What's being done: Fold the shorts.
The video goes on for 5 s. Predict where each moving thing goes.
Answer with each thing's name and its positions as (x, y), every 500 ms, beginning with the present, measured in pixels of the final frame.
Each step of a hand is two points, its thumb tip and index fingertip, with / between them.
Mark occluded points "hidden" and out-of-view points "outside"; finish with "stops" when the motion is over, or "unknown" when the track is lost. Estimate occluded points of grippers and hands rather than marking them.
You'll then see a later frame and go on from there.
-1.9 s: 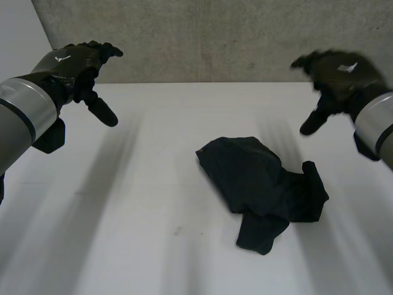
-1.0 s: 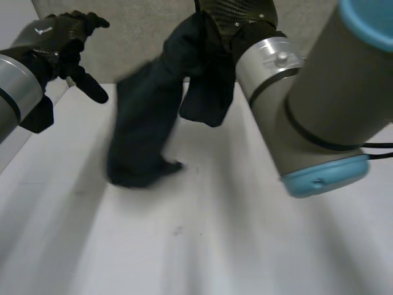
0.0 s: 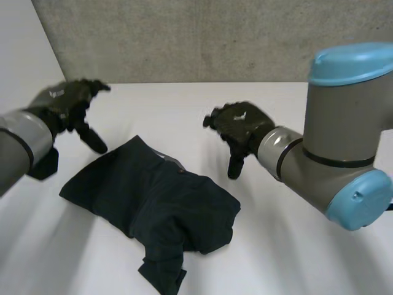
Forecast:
dark shorts: (154, 206) (154, 206) (171, 196) (170, 203) (171, 199) (172, 197) (170, 197) (164, 182) (161, 175) (163, 178) (164, 181)
left robot hand: (103, 150)/(109, 89) (90, 185)/(97, 153) (112, 141)/(121, 127) (147, 117)/(156, 101) (124, 162)/(133, 118) (123, 243)/(137, 193) (137, 250)/(147, 215) (117, 200)/(125, 177) (108, 165)/(118, 149) (118, 153)/(131, 139) (126, 144)/(141, 130)
right robot hand: (233, 176)/(205, 124) (213, 196)/(192, 171) (236, 189)/(216, 168) (229, 207)/(210, 181) (225, 185)/(212, 164) (225, 176)/(214, 157) (228, 183)/(215, 161) (237, 206)/(217, 166) (243, 212)/(219, 163) (244, 192)/(221, 148) (242, 187)/(221, 143)

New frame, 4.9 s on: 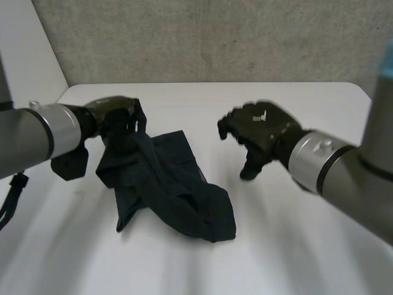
dark shorts: (164, 181) (163, 179) (160, 171) (166, 159) (173, 147) (179, 135) (182, 150) (184, 162) (182, 159) (171, 145) (188, 177)
left robot hand: (126, 144)/(142, 130) (126, 143)/(139, 129) (124, 143)/(136, 128) (125, 138)/(137, 124) (125, 134)/(138, 120) (126, 129)/(139, 116) (118, 181)/(126, 149) (113, 222)/(118, 177) (117, 209)/(120, 176) (104, 157)/(111, 136) (115, 188)/(125, 173)
right robot hand: (246, 176)/(222, 136) (226, 230)/(216, 173) (226, 187)/(217, 165) (231, 177)/(221, 154) (236, 167)/(225, 144) (241, 157)/(228, 134) (242, 182)/(232, 160) (243, 203)/(234, 180) (246, 195)/(236, 172) (255, 158)/(242, 134) (260, 187)/(243, 165)

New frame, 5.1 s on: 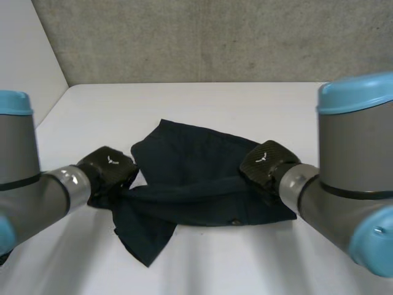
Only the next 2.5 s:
dark shorts: (192, 186) (196, 22) (193, 109) (193, 161) (196, 189) (198, 212)
left robot hand: (118, 198)/(129, 184) outside (118, 169)/(127, 155) (112, 192)/(123, 177) (103, 230)/(116, 214) (95, 261)/(111, 243)
right robot hand: (261, 197)/(243, 175) outside (255, 178)/(244, 160) (265, 199)/(251, 180) (281, 235)/(262, 213) (294, 263)/(271, 240)

